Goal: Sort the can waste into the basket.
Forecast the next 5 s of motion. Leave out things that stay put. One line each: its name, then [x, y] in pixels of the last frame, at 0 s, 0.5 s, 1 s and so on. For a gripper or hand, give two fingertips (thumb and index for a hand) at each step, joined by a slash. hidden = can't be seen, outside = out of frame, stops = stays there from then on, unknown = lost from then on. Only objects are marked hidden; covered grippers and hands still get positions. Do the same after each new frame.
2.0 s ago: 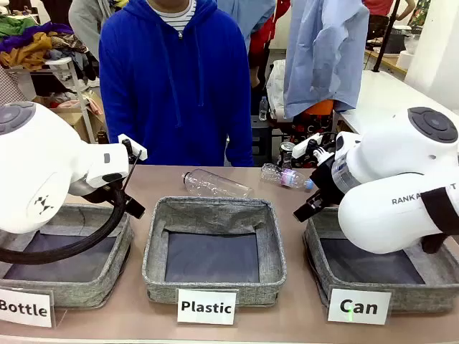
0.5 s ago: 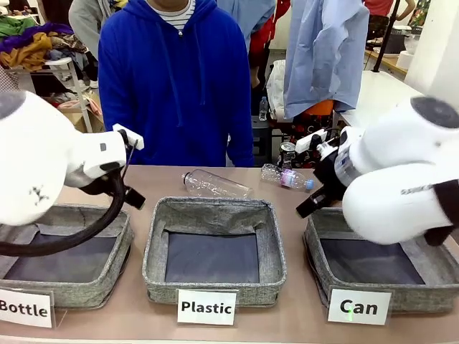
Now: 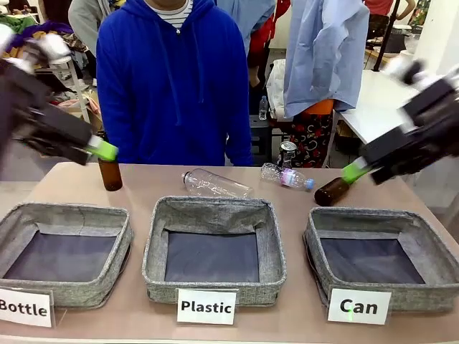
large clear plastic bottle: [217, 186] [217, 186] [217, 186] [217, 186] [217, 186] [217, 186] [219, 182] [226, 165] [230, 165] [222, 221] [210, 255]
hand on the left: outside outside [142, 163]/[138, 171] [161, 119]/[166, 122] [195, 139]/[204, 145] [221, 168]/[216, 185] [221, 171]/[220, 190] [227, 156]/[228, 170] [230, 154]/[236, 163] [228, 204]/[236, 216] [227, 201]/[234, 211]
robot's left gripper: [121, 163]/[99, 167] outside outside outside stops
robot's right gripper: [374, 182]/[349, 177] outside outside outside outside outside outside/[451, 152] outside/[458, 141] [456, 129]/[446, 137] [425, 143]/[418, 155] [419, 151]/[413, 162]

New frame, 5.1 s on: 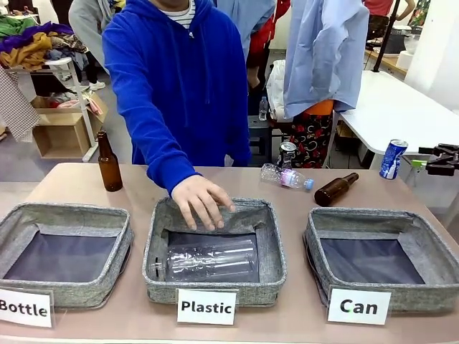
blue Pocari Sweat can: [392, 159] [392, 159] [392, 159] [390, 158] [388, 155] [394, 147] [418, 137] [438, 180] [440, 221] [404, 238] [375, 253]
hand on the left: [227, 200]/[234, 210] [196, 147]/[196, 154] [161, 145]/[162, 151] outside outside outside outside outside outside outside [164, 133]/[166, 141]
robot's right gripper: [417, 151]/[411, 162] [409, 150]/[402, 159] [403, 150]/[395, 159] [391, 151]/[388, 154] [389, 149]/[388, 150] [394, 139]/[391, 141] [420, 121]/[420, 124] [435, 171]/[441, 178] [446, 193]/outside [446, 192]/outside [435, 179]/outside

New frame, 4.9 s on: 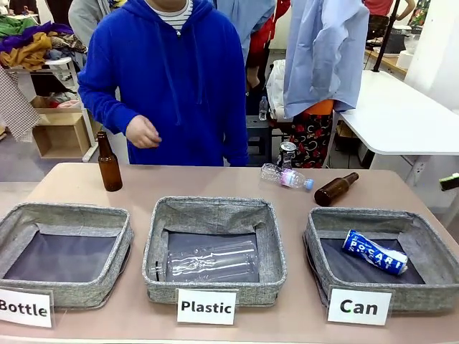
small plastic bottle with blue cap: [286, 177] [286, 177] [286, 177] [286, 177] [286, 178] [285, 181] [273, 163] [242, 187] [212, 224] [205, 241] [204, 243]
hand on the left: [157, 134]/[160, 141] [192, 130]/[191, 138] [255, 144]/[258, 152] [298, 165]/[292, 180] [300, 170]/[296, 184] [298, 171]/[290, 191] [285, 153]/[278, 174] [259, 168]/[249, 189] [235, 187]/[222, 205] [216, 175]/[206, 190] [195, 142]/[190, 151]
robot's right gripper: [442, 188]/outside [410, 142]/[429, 128] [406, 136]/[421, 117] [408, 135]/[422, 116] [407, 136]/[422, 116] [384, 133]/[390, 119] [358, 153]/[363, 143] outside [443, 164]/outside [355, 146]/[352, 148] [337, 153]/[333, 157]

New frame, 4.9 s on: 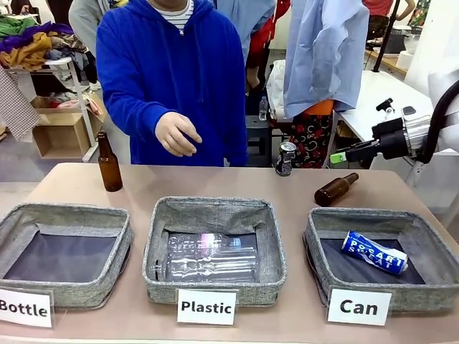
black Pepsi can: [285, 159] [285, 159] [285, 159] [285, 159] [285, 159] [285, 159] [293, 160] [298, 162] stops
brown glass bottle: [335, 189] [335, 189] [335, 189] [335, 189] [335, 189] [335, 189] [335, 189] [335, 189] [335, 189] [335, 186] [337, 168]
hand on the left: [201, 141]/[195, 151] [171, 145]/[169, 152] outside outside outside outside outside outside outside outside outside
hand on the right: outside outside outside outside outside [236, 156]/[241, 160] [246, 136]/[251, 138] [279, 127]/[285, 129] [336, 160]/[349, 164] [323, 177]/[350, 190] [326, 161]/[349, 171]
robot's right gripper: [336, 156]/[331, 159] [334, 152]/[330, 157] [318, 147]/[314, 157] [300, 154]/[296, 164] [288, 159]/[285, 169] [284, 158]/[282, 165] [326, 146]/[325, 152] [362, 150]/[367, 158] [417, 169]/[418, 169] [427, 173]/[424, 168] [425, 175]/[422, 169]

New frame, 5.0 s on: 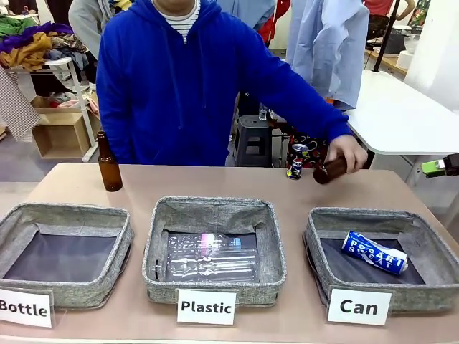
black Pepsi can: [297, 161] [297, 161] [297, 161] [297, 161] [297, 161] [297, 161] [297, 161] [297, 161] [296, 162] [302, 156] [337, 155]
brown glass bottle: [337, 168] [267, 147] [206, 132] [170, 129] [159, 120] [105, 120] [44, 221] [44, 248] [36, 262] [31, 262] [31, 262]
hand on the left: outside outside [164, 132]/[158, 138] [162, 128]/[164, 140] [149, 116]/[151, 130] [100, 108]/[93, 136] [48, 209]/[22, 232] [49, 234]/[23, 258] [47, 238]/[18, 257] [68, 154]/[56, 161] [114, 130]/[111, 141]
hand on the right: [326, 161]/[349, 171] [263, 147]/[278, 153] [205, 136]/[216, 141] [167, 136]/[178, 139] [169, 101]/[173, 108] [199, 147]/[205, 153] [227, 167]/[232, 173] [232, 168]/[237, 174] [233, 169]/[238, 175] outside outside
robot's right gripper: [425, 175]/[422, 169] [424, 174]/[420, 168] [416, 164]/[413, 158] [391, 144]/[386, 142] [345, 142]/[339, 149] [318, 150]/[313, 159] [304, 159]/[302, 169] [296, 158]/[294, 167] [291, 161]/[291, 163] [294, 153]/[294, 157] [327, 150]/[328, 152]

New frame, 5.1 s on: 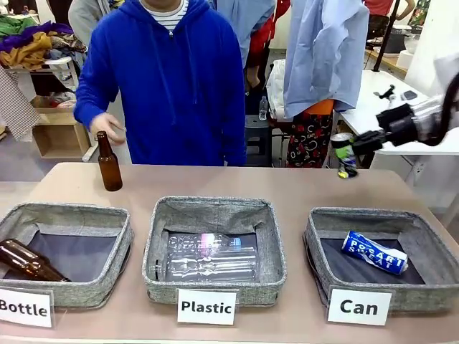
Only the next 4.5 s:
black Pepsi can: [345, 156] [387, 192] [394, 218] [365, 250] [352, 263] stops
brown glass bottle: [109, 163] [109, 163] [109, 163] [109, 163] [109, 163] [109, 163] [109, 162] [97, 156] [74, 174] [65, 213]
hand on the left: [125, 130]/[122, 142] outside outside outside outside [124, 145]/[101, 154] [125, 160]/[102, 168] [111, 156]/[95, 160] [89, 173]/[72, 182] [77, 206]/[60, 226]
robot's right gripper: [338, 155]/[339, 158] [377, 191]/[379, 194] [391, 208]/[397, 217] [381, 206]/[387, 216] [358, 184]/[367, 181] [368, 139]/[388, 119] [364, 140]/[385, 121] stops

